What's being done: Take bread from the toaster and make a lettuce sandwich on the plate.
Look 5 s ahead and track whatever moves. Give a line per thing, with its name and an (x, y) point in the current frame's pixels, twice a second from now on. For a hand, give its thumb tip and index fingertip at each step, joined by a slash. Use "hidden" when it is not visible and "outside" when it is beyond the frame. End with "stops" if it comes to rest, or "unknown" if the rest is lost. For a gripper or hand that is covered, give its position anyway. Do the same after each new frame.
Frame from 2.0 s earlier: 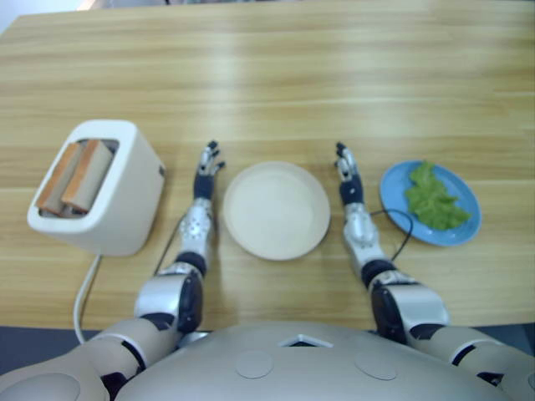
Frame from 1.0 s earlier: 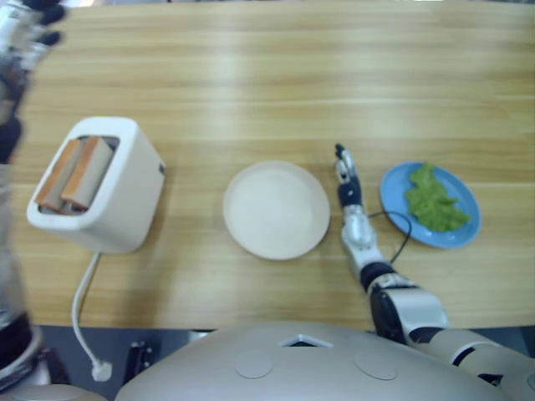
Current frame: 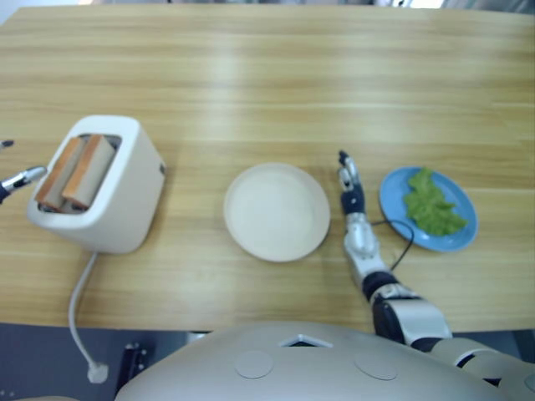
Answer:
slice of white bread: (65, 180) (65, 180) (67, 179) (75, 178) (62, 165) (50, 100) (84, 67) (185, 135) (287, 202) (276, 200) (274, 198)
slice of white bread: (91, 177) (91, 177) (94, 175) (104, 175) (97, 175) (97, 173) stops
round beige plate: (277, 211) (277, 211) (277, 211) (277, 211) (277, 211) (277, 211) (277, 211) (277, 210) (277, 209) (267, 202) (265, 198)
left robot hand: (45, 170)/(13, 143) (59, 182)/(29, 159) (61, 181)/(26, 154) (81, 188)/(53, 155) (63, 178)/(45, 151) outside outside outside (283, 183)/(282, 170) (269, 181)/(266, 169) (284, 190)/(279, 140)
right robot hand: (339, 172)/(341, 152) (339, 174)/(343, 154) (340, 175)/(344, 155) (340, 175)/(344, 156) (341, 177)/(347, 157) (342, 178)/(349, 157) (343, 177)/(348, 157) (343, 175)/(348, 155) (343, 173)/(348, 154) (343, 173)/(347, 154) (353, 171)/(351, 131)

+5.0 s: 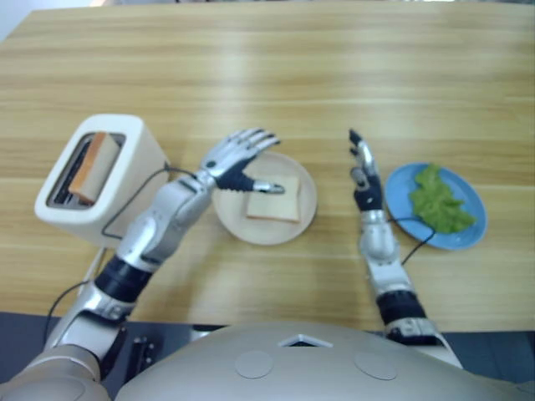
green lettuce leaf: (439, 202) (444, 208) (441, 208) (439, 208) (439, 211) (448, 214) (453, 215) (452, 207) (436, 182) (392, 158) (314, 176)
left robot hand: (284, 190)/(279, 140) (273, 193)/(262, 150) (271, 198)/(259, 159) (270, 203)/(257, 167) (270, 204)/(257, 169) (269, 203)/(256, 169) (269, 203)/(255, 169) (267, 204)/(254, 171) (261, 201)/(248, 168) (248, 192)/(236, 161) (236, 181)/(224, 151)
right robot hand: (353, 171)/(351, 131) (452, 124)/(481, 61) (440, 165)/(466, 115) (428, 207)/(451, 170) (426, 220)/(446, 182) (442, 217)/(450, 194) (451, 216)/(454, 198) (453, 208)/(457, 189) (441, 181)/(446, 161) (395, 157)/(400, 136) (314, 176)/(316, 157)

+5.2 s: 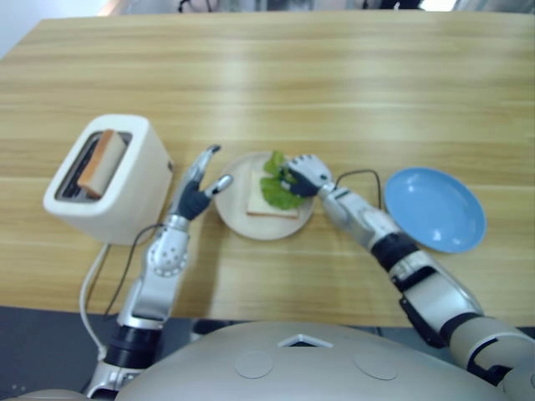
slice of white bread: (104, 170) (103, 169) (101, 168) (101, 168) (101, 168) (100, 168) (99, 168) (98, 167) (96, 160) (102, 143) (140, 85)
green lettuce leaf: (283, 184) (275, 190) (268, 197) (262, 193) stops
left robot hand: (232, 177)/(220, 147) (233, 178)/(221, 149) (235, 179)/(223, 150) (235, 182)/(223, 152) (233, 179)/(221, 142) (175, 156)/(152, 106) (97, 148)/(62, 101) (104, 180)/(74, 144) (96, 165)/(74, 135) (93, 135)/(75, 111) (109, 44)/(83, 27)
right robot hand: (282, 184)/(283, 166) (274, 189)/(275, 172) (266, 195)/(268, 178) (261, 196)/(263, 166) (274, 182)/(281, 119) (291, 171)/(305, 98) (291, 192)/(306, 138) (290, 193)/(305, 138) (291, 195)/(307, 140) stops

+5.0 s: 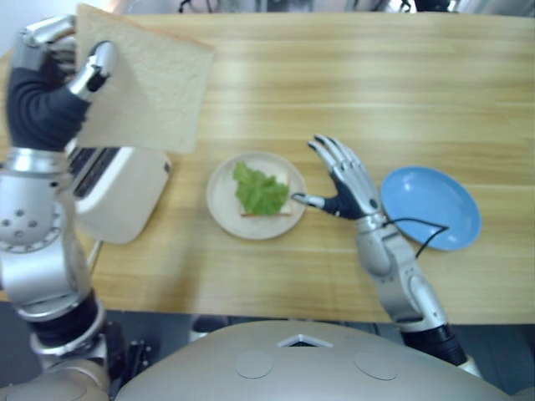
slice of white bread: (267, 196) (267, 196) (267, 196) (267, 196) (267, 196) (267, 196) (264, 200) (262, 208) stops
slice of white bread: (140, 85) (234, 149) (245, 166) (261, 157) (266, 168) (270, 176) (268, 183) (263, 193) stops
green lettuce leaf: (261, 190) (261, 190) (264, 190) (266, 189) (265, 189) (263, 191) (258, 196) (253, 204) stops
round beige plate: (257, 197) (258, 197) (259, 196) (259, 196) (259, 196) (259, 197) (256, 201) (252, 209) stops
left robot hand: (109, 44)/(83, 27) (218, 120)/(206, 113) (234, 144)/(226, 142) (248, 135)/(240, 136) (255, 148)/(248, 148) (261, 157)/(253, 157) (259, 166)/(250, 162) (237, 144)/(219, 142) (208, 115)/(183, 114) (202, 158)/(194, 143) (196, 215)/(202, 196)
right robot hand: (292, 196)/(308, 143) (297, 195)/(315, 143) (304, 192)/(324, 141) (297, 195)/(315, 143) (278, 204)/(290, 151) (260, 216)/(267, 166) (249, 231)/(252, 187) (248, 244)/(249, 201) (259, 248)/(258, 205) (287, 243)/(280, 199) (309, 249)/(303, 219)

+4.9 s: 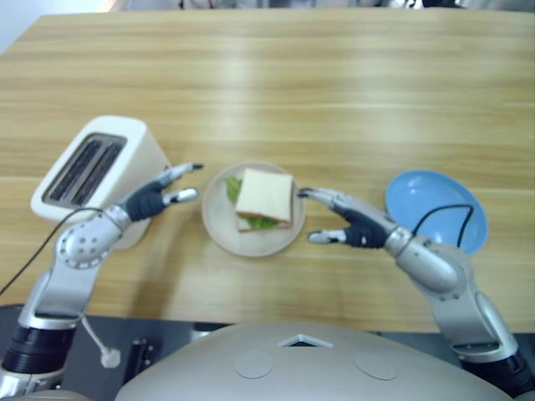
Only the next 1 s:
slice of white bread: (265, 208) (266, 208) (265, 189)
slice of white bread: (265, 195) (266, 195) (265, 177)
green lettuce leaf: (254, 204) (255, 203) (255, 185)
round beige plate: (254, 209) (255, 208) (255, 189)
left robot hand: (197, 193)/(203, 166) (198, 267)/(204, 256) (210, 248)/(216, 239)
right robot hand: (308, 238)/(298, 194) (295, 277)/(288, 263) (279, 256)/(271, 245)

